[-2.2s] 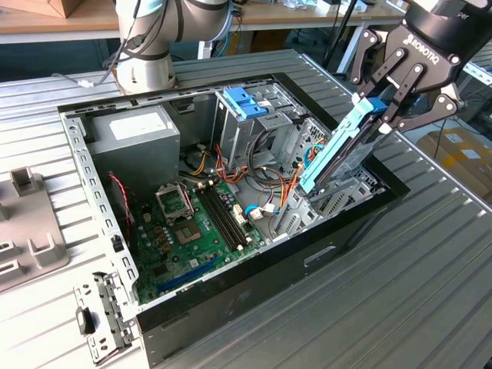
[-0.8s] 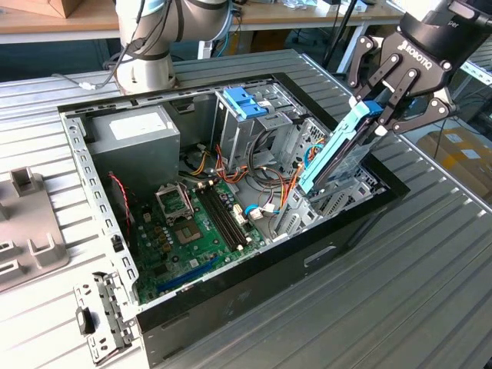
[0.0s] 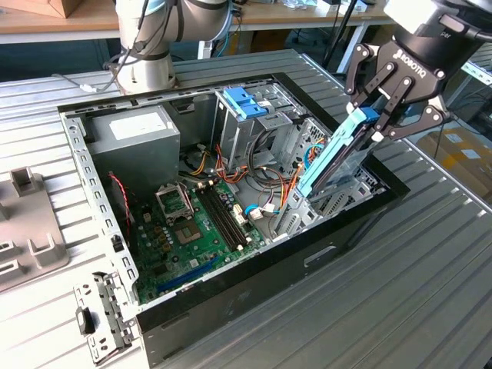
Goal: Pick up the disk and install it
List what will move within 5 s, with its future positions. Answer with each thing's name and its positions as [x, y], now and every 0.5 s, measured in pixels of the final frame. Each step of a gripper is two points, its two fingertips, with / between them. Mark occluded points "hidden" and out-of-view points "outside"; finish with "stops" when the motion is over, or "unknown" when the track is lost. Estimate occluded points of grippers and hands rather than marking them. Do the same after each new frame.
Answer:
hard disk in blue caddy: [351, 146] [349, 149] [348, 150] [347, 151] [336, 166] [311, 202] stops
gripper: [348, 129]/[361, 144] [346, 133]/[359, 147] [345, 134]/[358, 149] [344, 136]/[357, 150] [344, 136]/[357, 150] [341, 132]/[361, 154] [342, 133]/[360, 153] [347, 141]/[353, 147] [350, 144]/[350, 144] stops

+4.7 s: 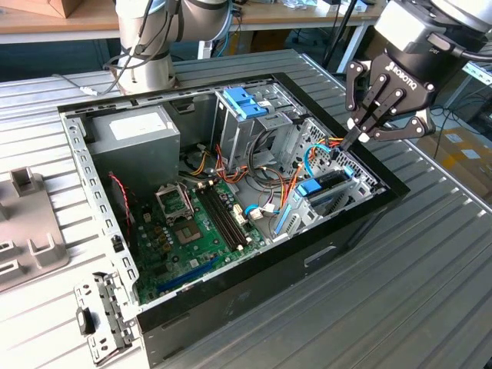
gripper: [350, 144]/[350, 144] [351, 144]/[351, 144] [352, 144]/[352, 144] [352, 144]/[352, 144] [352, 144]/[352, 144] [353, 143]/[353, 144] [355, 143]/[355, 143] [358, 143]/[358, 143] [360, 144]/[360, 145] [359, 148]/[359, 148] [359, 150]/[359, 150]

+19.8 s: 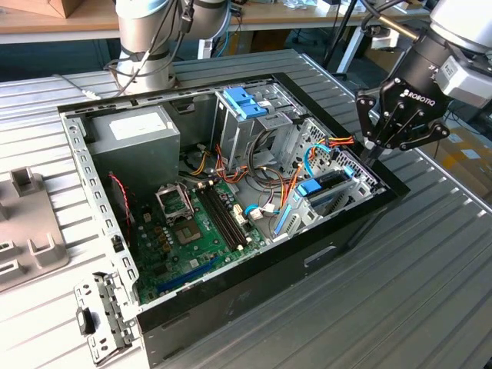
gripper: [369, 157]/[369, 157] [370, 155]/[370, 155] [369, 154]/[369, 154] [366, 151]/[366, 151] [366, 151]/[366, 151] [362, 150]/[370, 153] [356, 148]/[376, 155] stops

